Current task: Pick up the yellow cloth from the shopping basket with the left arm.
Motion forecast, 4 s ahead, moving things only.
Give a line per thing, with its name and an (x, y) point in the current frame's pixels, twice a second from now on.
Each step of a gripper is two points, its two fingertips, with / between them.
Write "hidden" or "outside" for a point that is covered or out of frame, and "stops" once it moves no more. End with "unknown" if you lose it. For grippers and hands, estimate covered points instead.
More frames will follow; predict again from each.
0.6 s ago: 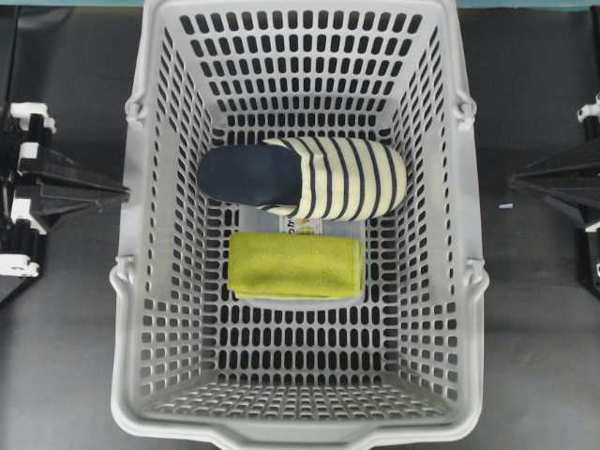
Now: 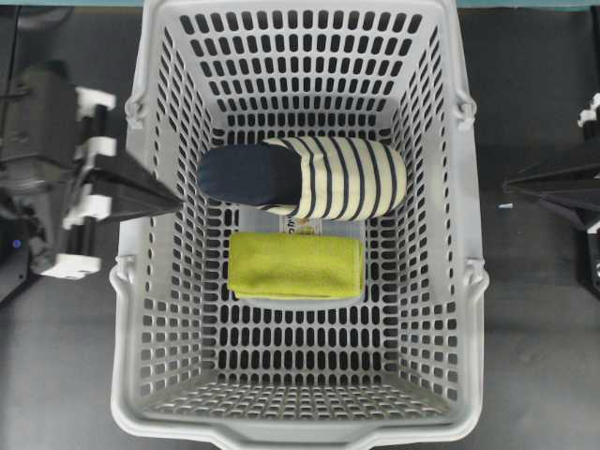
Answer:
yellow cloth: (295, 266) (295, 266) (295, 266) (295, 267) (295, 267) (295, 268) (296, 262) (298, 247) (300, 232)
robot's left gripper: (202, 196)/(201, 203) (290, 182)/(290, 225) (321, 208)/(322, 274) (327, 231)/(324, 295) (335, 239)/(331, 305) (320, 256)/(317, 289) (339, 257)/(337, 268) (336, 237)/(333, 249) (331, 226)/(330, 238)
robot's right gripper: (525, 186)/(524, 173) (534, 218)/(529, 135) (547, 217)/(541, 134) (552, 217)/(546, 133) (555, 218)/(547, 134) (554, 221)/(546, 137) (556, 222)/(547, 139) (558, 222)/(548, 139) (561, 221)/(551, 138)

